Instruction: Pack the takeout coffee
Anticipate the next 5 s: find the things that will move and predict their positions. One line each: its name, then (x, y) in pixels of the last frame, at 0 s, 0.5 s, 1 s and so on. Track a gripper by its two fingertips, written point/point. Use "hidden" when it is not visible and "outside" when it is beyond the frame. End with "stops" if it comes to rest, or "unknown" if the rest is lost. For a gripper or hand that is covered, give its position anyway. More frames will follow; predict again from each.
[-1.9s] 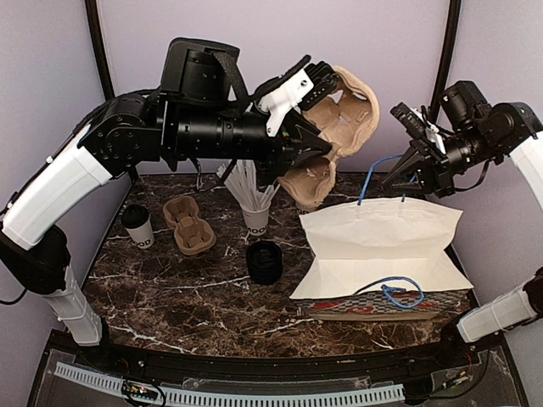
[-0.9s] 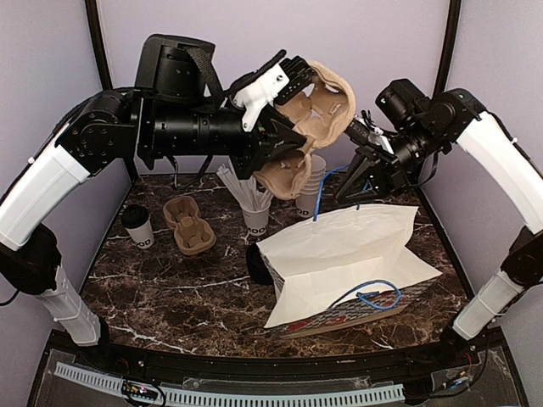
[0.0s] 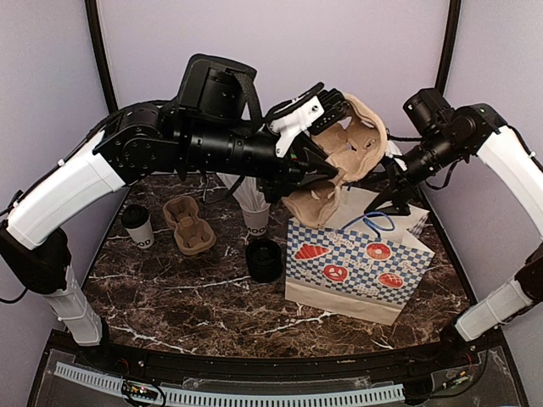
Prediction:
brown pulp cup carrier: (336, 160) (324, 165) (304, 143) (303, 152) (304, 159) (303, 168) (272, 205) (241, 242) (217, 286) (216, 311) (217, 310)
blue checkered paper bag: (356, 256) (355, 256) (349, 253) (349, 252) (348, 252) (348, 252) stops
robot's left gripper: (331, 164)/(335, 173) (319, 170)/(323, 179) (299, 144)/(304, 153) (297, 155)/(302, 163) (299, 162)/(303, 170) (300, 168)/(304, 177) (300, 170)/(304, 178) (281, 181)/(285, 188) (210, 284)/(216, 288) (225, 250)/(243, 262) (305, 132)/(324, 145)
robot's right gripper: (366, 214)/(363, 183) (365, 233)/(352, 204) (358, 213)/(339, 187) (359, 217)/(353, 191) (352, 210)/(352, 190) (353, 218)/(347, 199) (349, 200)/(346, 192) (355, 189)/(351, 182) (358, 195)/(355, 182) (355, 213)/(350, 195) (353, 228)/(343, 203)

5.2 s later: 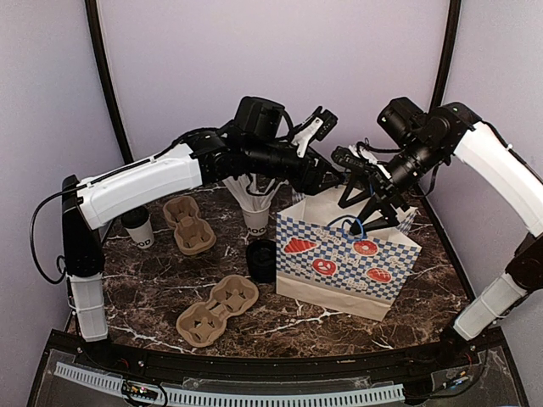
blue checkered paper bag: (345, 248) (345, 248) (344, 250) (331, 234) (347, 231) (345, 224) (338, 234) (332, 232) stops
stack of black lids: (264, 261) (264, 261) (264, 261) (243, 259) (237, 258) stops
robot's left gripper: (330, 167)/(343, 180) (345, 165)/(353, 175) (354, 176)/(355, 177) (340, 169)/(340, 170) (344, 169)/(344, 170) (344, 152)/(345, 153) (336, 165)/(337, 165) (310, 143)/(323, 141) (222, 217)/(234, 220) (216, 286)/(226, 291) (217, 297)/(231, 303)
robot's right gripper: (353, 232)/(342, 206) (351, 233)/(340, 207) (351, 232)/(341, 207) (354, 212)/(349, 192) (357, 190)/(352, 169) (385, 148)/(381, 128) (394, 144)/(391, 124) (388, 172)/(387, 152) (382, 182)/(386, 163) stops

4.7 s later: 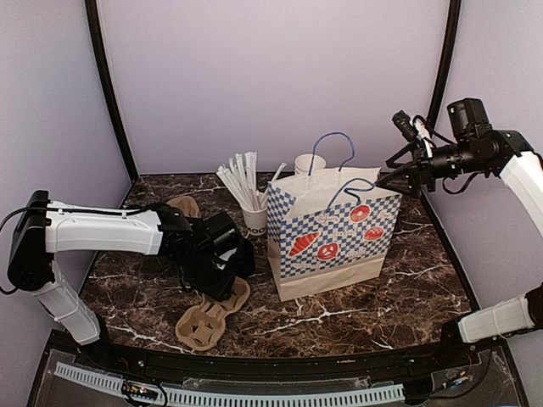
brown pulp cup carrier: (213, 312) (213, 312) (211, 313) (229, 234) (248, 158) (269, 127) (277, 120) (290, 140) (308, 170) (323, 192) (320, 182)
blue checkered paper bag: (332, 232) (332, 232) (332, 232) (332, 232) (331, 233) (328, 235) (317, 258) (313, 269) stops
robot's left gripper: (215, 291)/(229, 297) (212, 302)/(225, 308) (212, 307)/(220, 311) (219, 248)/(228, 251) (250, 145)/(258, 145) (273, 115)/(280, 115) (271, 109)/(277, 110) (294, 145)/(298, 146) (318, 180)/(321, 184) (324, 186)/(326, 191) (319, 177)/(322, 182)
robot's right gripper: (381, 183)/(389, 164) (380, 184)/(387, 165) (379, 188)/(386, 169) (385, 184)/(390, 161) (360, 209)/(360, 179) (334, 219)/(333, 212) (320, 236)/(320, 235) (336, 241)/(323, 204) (383, 211)/(376, 174) (352, 210)/(357, 178) (348, 221)/(358, 194)

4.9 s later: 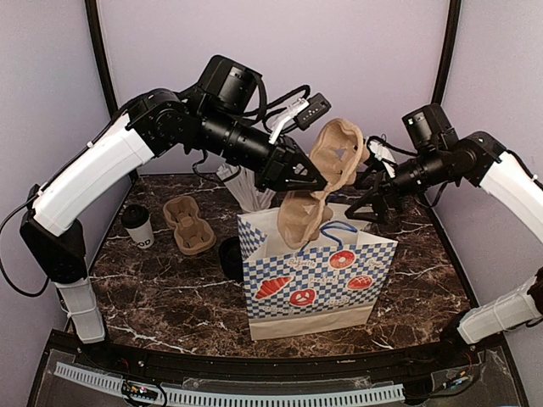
brown pulp cup carrier: (322, 184) (315, 175) (320, 208) (315, 240) (311, 242) (310, 241) (311, 239) (311, 240) (307, 244) (298, 272) (295, 284)
blue checkered paper bag: (315, 270) (315, 270) (317, 270) (317, 272) (317, 273) (317, 273) (316, 274) (316, 274) (313, 278) (314, 287) (309, 288)
robot's left gripper: (321, 181)/(324, 186) (315, 173)/(318, 178) (322, 203)/(325, 209) (321, 242)/(323, 248) (318, 244)/(321, 250) (316, 241)/(318, 246) (318, 239)/(320, 244) (317, 238)/(320, 243) (309, 244)/(312, 249) (305, 276)/(307, 282) (304, 288)/(306, 294)
robot's right gripper: (347, 214)/(356, 186) (354, 224)/(366, 195) (364, 224)/(377, 192) (367, 227)/(377, 194) (367, 224)/(375, 190) (393, 213)/(385, 181) (350, 249)/(342, 222) (337, 247)/(336, 244) (344, 256)/(344, 255) (366, 255)/(349, 223) (394, 213)/(385, 179)

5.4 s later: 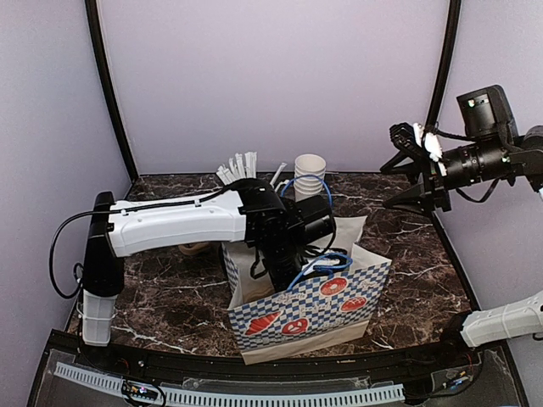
brown pulp cup carrier: (293, 293) hidden hidden hidden hidden hidden hidden hidden (326, 263) hidden hidden
blue checkered paper bag: (305, 289) (304, 289) (303, 289) (302, 288) (302, 288) (302, 288) (302, 288) (306, 281) (339, 248) (340, 254) (342, 260)
robot's left gripper: (298, 299)/(301, 305) (293, 309)/(298, 319) (295, 291)/(304, 310) (296, 219)/(309, 243) (226, 212)/(243, 227) (203, 210)/(222, 219) (216, 220)/(230, 232) (219, 209)/(232, 222) (227, 198)/(241, 212) (231, 189)/(246, 202) (239, 185)/(255, 198)
robot's right gripper: (384, 203)/(383, 171) (379, 192)/(383, 162) (372, 193)/(376, 164) (363, 201)/(366, 174) (344, 207)/(345, 186) (333, 212)/(331, 191) (323, 222)/(322, 209) (330, 220)/(330, 219) (369, 203)/(369, 202) (375, 213)/(375, 211) (388, 251)/(388, 249)

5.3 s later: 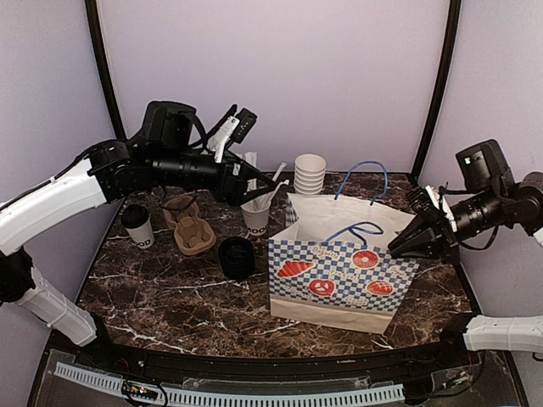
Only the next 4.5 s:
brown pulp cup carrier: hidden hidden hidden hidden hidden hidden (332, 250) (330, 266) hidden hidden
blue checkered paper bag: (343, 263) (343, 263) (344, 264) (346, 265) (346, 265) (347, 264) (348, 246) (346, 267) (341, 267) (335, 253)
robot's left gripper: (259, 175)/(275, 187) (321, 164)/(336, 179) (329, 188)/(337, 202) (336, 184)/(344, 204) (339, 197)/(344, 210) (347, 206)/(348, 207) (346, 190)/(347, 191) (341, 235)/(342, 236) (339, 254)/(340, 256) (330, 209)/(331, 211)
robot's right gripper: (392, 254)/(391, 248) (396, 227)/(395, 207) (395, 203)/(399, 180) (393, 196)/(397, 176) (395, 193)/(400, 173) (398, 184)/(407, 164) (418, 165)/(434, 156) (412, 184)/(427, 175) (409, 190)/(423, 181) (407, 191)/(420, 181)

